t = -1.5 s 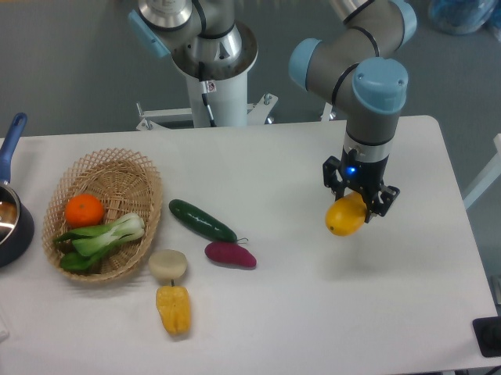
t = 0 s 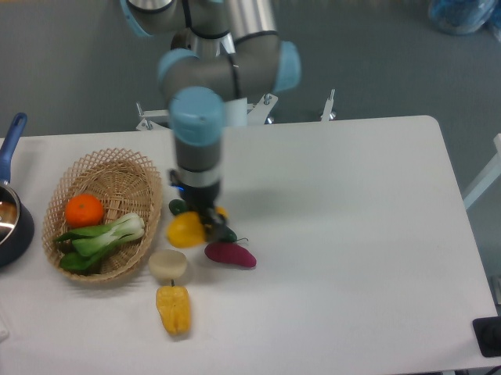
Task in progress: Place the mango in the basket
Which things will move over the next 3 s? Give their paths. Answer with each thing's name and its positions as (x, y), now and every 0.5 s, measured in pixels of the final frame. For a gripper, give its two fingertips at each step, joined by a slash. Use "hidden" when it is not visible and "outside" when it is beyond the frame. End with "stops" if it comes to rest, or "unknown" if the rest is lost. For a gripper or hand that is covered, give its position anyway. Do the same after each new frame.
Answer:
yellow mango: (194, 227) (141, 198) (120, 193) (117, 190) stops
gripper: (211, 239)/(209, 237) (136, 206)/(135, 202) (122, 200)/(114, 168) (119, 217)/(108, 185) (176, 234)/(152, 207) (280, 236)/(245, 214) (365, 220)/(325, 202)

